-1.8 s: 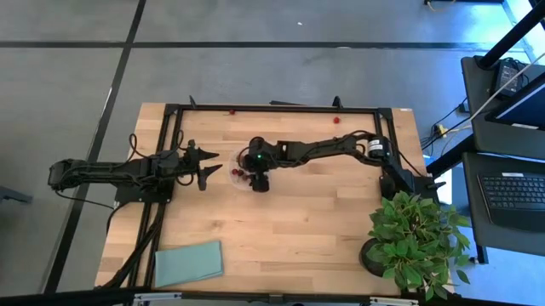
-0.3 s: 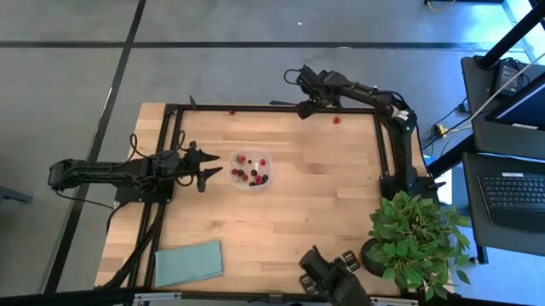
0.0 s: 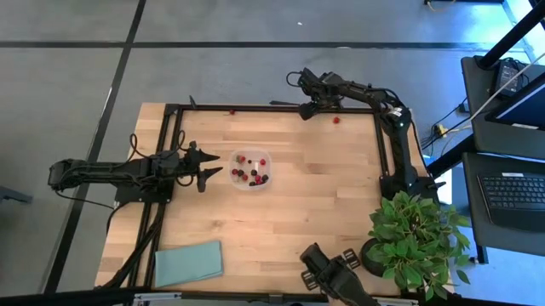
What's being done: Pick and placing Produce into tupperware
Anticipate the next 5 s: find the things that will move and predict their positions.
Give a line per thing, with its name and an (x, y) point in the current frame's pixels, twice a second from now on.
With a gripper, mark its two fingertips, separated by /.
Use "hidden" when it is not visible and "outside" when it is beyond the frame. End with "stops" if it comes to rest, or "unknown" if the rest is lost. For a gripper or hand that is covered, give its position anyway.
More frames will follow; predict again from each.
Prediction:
robot's right gripper: (316, 112)/(324, 108) (312, 109)/(320, 106) (312, 103)/(320, 102) (330, 107)/(339, 108) (336, 115)/(345, 116) (335, 120)/(344, 121) (332, 124)/(341, 124) stops

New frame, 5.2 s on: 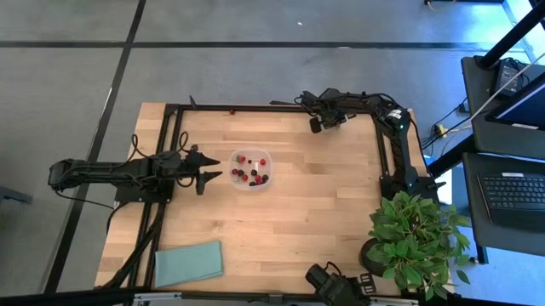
robot's left gripper: (220, 163)/(222, 172) (220, 163)/(222, 172) (220, 163)/(222, 172) (220, 163)/(222, 172) (220, 163)/(222, 172) (220, 163)/(222, 172) (220, 163)/(222, 172) (220, 163)/(222, 172) (221, 160)/(223, 169) (219, 144)/(222, 153) (218, 134)/(223, 143)
robot's right gripper: (336, 128)/(340, 126) (338, 129)/(342, 127) (337, 128)/(340, 127) (334, 128)/(337, 126) (286, 137)/(289, 134) (255, 162)/(256, 158) (256, 166)/(257, 161) (256, 168)/(258, 159) (272, 168)/(275, 157) (291, 177)/(293, 166) (305, 173)/(307, 161)

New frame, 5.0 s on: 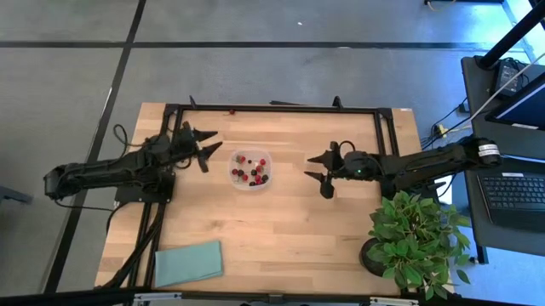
robot's left gripper: (218, 134)/(223, 143) (222, 111)/(231, 115) (237, 105)/(245, 108) (231, 111)/(239, 112) (227, 114)/(236, 116) (227, 113)/(235, 114) (227, 118)/(236, 119) (228, 111)/(237, 112) (226, 113)/(235, 114) (230, 113)/(233, 113) (238, 110)/(240, 111)

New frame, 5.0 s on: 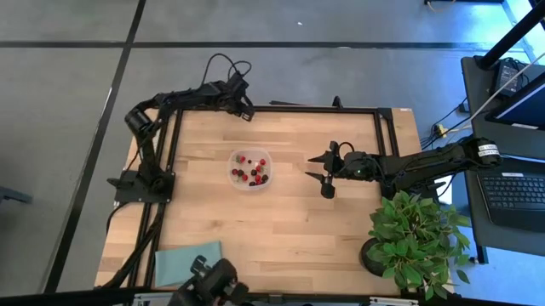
robot's left gripper: (238, 110)/(240, 111) (255, 138)/(256, 141) (248, 165)/(250, 167) (245, 167)/(246, 170) (246, 165)/(248, 171) (247, 145)/(251, 155) (229, 137)/(232, 147) (215, 139)/(218, 149) (208, 137)/(212, 146) (206, 133)/(211, 141) (206, 133)/(211, 141)
robot's right gripper: (306, 173)/(308, 161) (306, 173)/(308, 161) (306, 173)/(309, 162) (306, 173)/(309, 162) (306, 173)/(309, 162) (306, 172)/(309, 160) (324, 154)/(329, 143) (343, 144)/(350, 134) (352, 145)/(358, 135) (352, 143)/(359, 134) (347, 148)/(353, 138)

